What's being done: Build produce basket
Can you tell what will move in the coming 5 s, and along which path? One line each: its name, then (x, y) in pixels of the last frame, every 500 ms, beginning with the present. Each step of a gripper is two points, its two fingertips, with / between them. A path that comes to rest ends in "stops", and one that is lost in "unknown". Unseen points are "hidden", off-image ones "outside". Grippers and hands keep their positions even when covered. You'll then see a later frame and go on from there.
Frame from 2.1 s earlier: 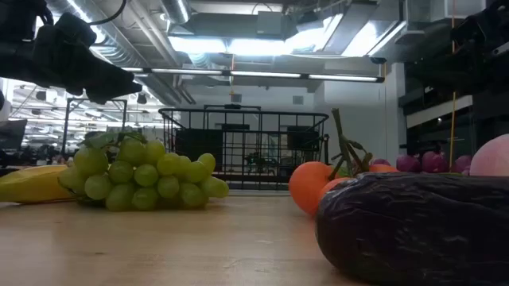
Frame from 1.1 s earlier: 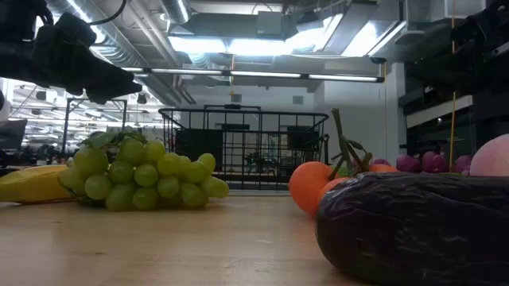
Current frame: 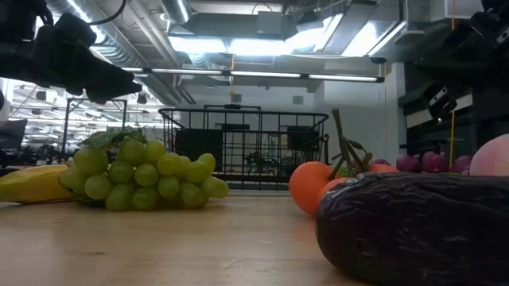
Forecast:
robot's right gripper: (419, 66)/(418, 66) (423, 72)/(423, 73) (437, 88)/(436, 88) (434, 96)/(434, 97) (445, 113)/(445, 113) (423, 106)/(423, 106) (399, 112)/(399, 112) (392, 116)/(392, 116) (388, 118)/(388, 118) (381, 104)/(381, 104) (381, 109)/(381, 109)

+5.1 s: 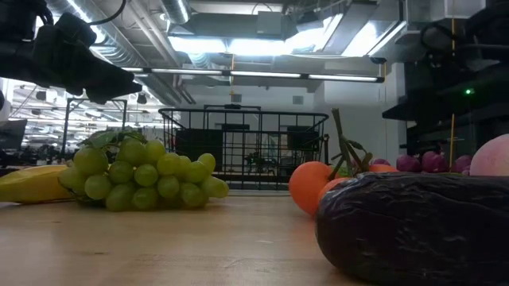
robot's right gripper: (382, 115)/(382, 115) (375, 91)/(375, 91) (366, 65)/(369, 67) (359, 50)/(360, 61) (377, 39)/(379, 49) (474, 55)/(476, 66) outside outside outside (480, 136)/(480, 136) (369, 42)/(369, 42)

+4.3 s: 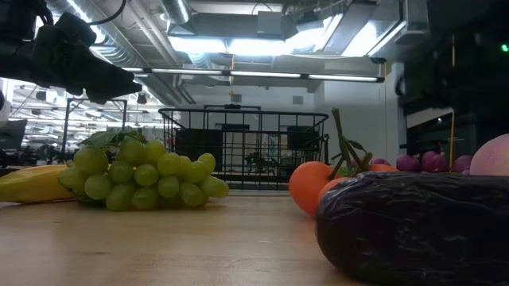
dark grape bunch: hidden hidden hidden (293, 95) (288, 134) (282, 172) stops
robot's right gripper: outside (404, 69)/(404, 69) (313, 38)/(313, 38) (283, 93)/(283, 93) (281, 134)/(281, 134) (280, 132)/(282, 133) (283, 63)/(285, 69) (327, 55)/(327, 63) (406, 129)/(401, 130) (407, 147)/(399, 148) (415, 189)/(395, 183)

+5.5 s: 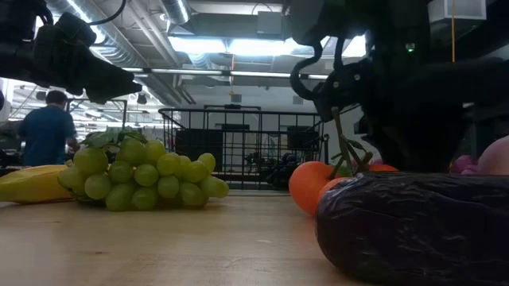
green cucumber: (410, 184) (400, 157) (324, 57) (265, 29) (226, 51) (242, 172) (245, 177) stops
robot's right gripper: (424, 209)/(406, 203) (416, 172)/(405, 170) (338, 71)/(327, 76) (235, 6)/(235, 13) (223, 58)/(228, 64) (224, 70)/(235, 81) (291, 8)/(296, 36) outside (357, 98)/(370, 103) (335, 171)/(359, 174) (329, 205)/(353, 206)

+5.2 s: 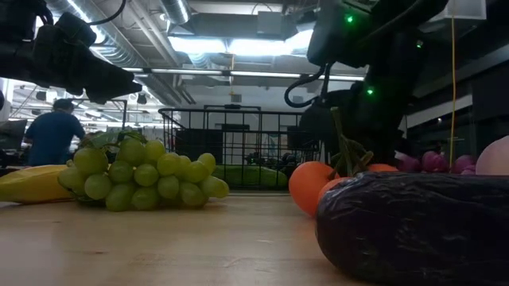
reddish-purple vegetable: hidden hidden hidden (262, 2) (247, 66) (232, 130) (224, 168) hidden hidden hidden hidden
robot's right gripper: (339, 205)/(358, 205) (341, 150)/(343, 151) (268, 16)/(271, 16) (262, 12)/(264, 14) (262, 31)/(266, 35) (248, 20)/(256, 30) (256, 26)/(268, 39) (319, 33)/(329, 45) (343, 11)/(335, 31) (371, 57)/(342, 96) (364, 117)/(334, 147)

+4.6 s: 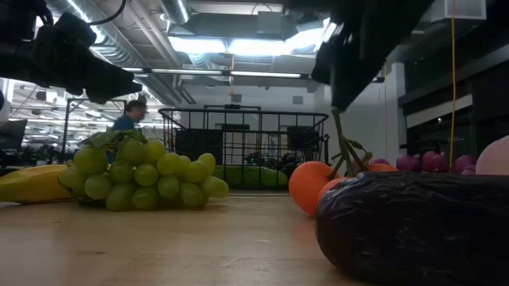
oranges on a stem: (344, 185) (344, 185) (318, 184) (324, 179) (293, 118) (246, 35) (239, 75) (239, 115) (239, 154) hidden hidden
robot's right gripper: (367, 64)/(339, 106) (360, 133)/(331, 161) (315, 177)/(309, 181) (310, 176)/(310, 176) (281, 111)/(280, 111) (240, 30)/(240, 31) (235, 72)/(235, 72) (231, 78)/(232, 79) (240, 84)/(245, 86) (224, 67)/(230, 76) (213, 25)/(216, 42)

